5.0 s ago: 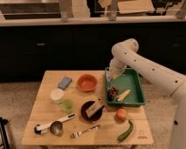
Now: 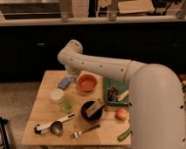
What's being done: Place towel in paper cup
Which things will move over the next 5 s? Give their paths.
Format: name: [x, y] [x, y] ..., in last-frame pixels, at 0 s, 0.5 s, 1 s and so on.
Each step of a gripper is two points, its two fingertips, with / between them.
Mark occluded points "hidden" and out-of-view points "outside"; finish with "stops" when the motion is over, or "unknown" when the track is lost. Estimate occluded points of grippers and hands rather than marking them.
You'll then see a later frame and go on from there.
small blue-grey towel: [72, 79] [70, 80] [65, 82] [63, 82] [61, 82] [59, 82] [57, 83] [55, 86] [54, 89] [54, 92] [55, 92]
robot's right gripper: [76, 79]/[75, 78] [72, 81]/[70, 80] [70, 81]/[68, 81] [66, 82]/[64, 81] [65, 82]/[64, 81] [63, 82]/[62, 82] [61, 84]/[59, 83] [58, 86]/[57, 86] [56, 89]/[55, 89] [56, 91]/[55, 91] [57, 92]/[55, 92]

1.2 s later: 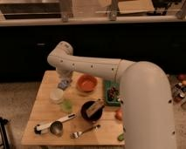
small blue-grey towel: [64, 82] [63, 82] [60, 82] [58, 83] [56, 84] [55, 87] [54, 90] [54, 92] stops
robot's right gripper: [68, 82]/[67, 81] [67, 82]/[66, 81] [64, 82]/[63, 81] [63, 83]/[61, 82] [60, 85]/[58, 84] [58, 87]/[56, 87] [56, 90]/[54, 90] [57, 92]/[55, 92] [57, 92]/[56, 92] [58, 92]/[56, 92] [63, 93]/[52, 92]

